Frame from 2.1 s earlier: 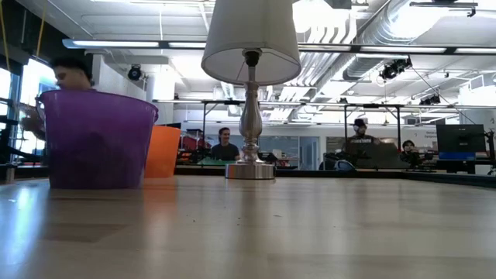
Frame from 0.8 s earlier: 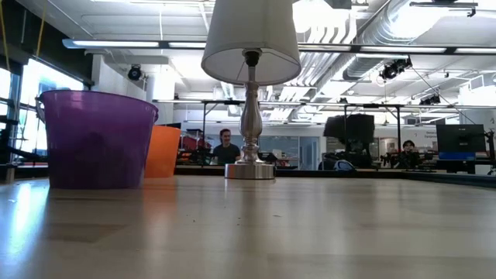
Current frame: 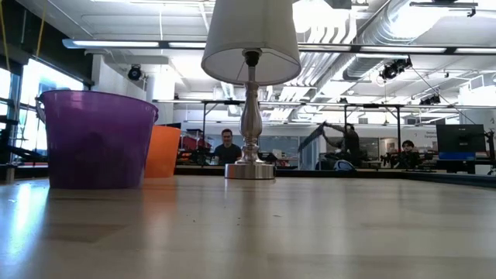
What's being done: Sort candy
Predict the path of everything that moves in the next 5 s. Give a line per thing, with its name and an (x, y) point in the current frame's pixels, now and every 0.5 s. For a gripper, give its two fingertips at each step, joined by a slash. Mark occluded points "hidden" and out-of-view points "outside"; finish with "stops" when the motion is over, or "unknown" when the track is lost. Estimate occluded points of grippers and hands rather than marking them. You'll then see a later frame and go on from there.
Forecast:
robot's right gripper: outside outside outside outside outside/(399, 16) (422, 6)/(394, 30) (393, 56)/(373, 72) (368, 96)/(358, 107) (362, 101)/(353, 111) (366, 112)/(357, 122) (366, 121)/(360, 131)

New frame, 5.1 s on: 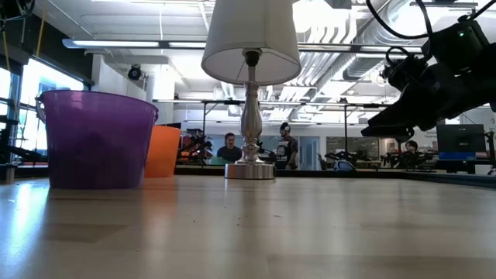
robot's left gripper: outside outside outside outside outside outside outside outside outside (72, 23)/(60, 16) (122, 55)/(118, 51)
robot's right gripper: (367, 125)/(361, 134) (373, 127)/(367, 136) (378, 79)/(370, 92) (385, 47)/(377, 60) stops

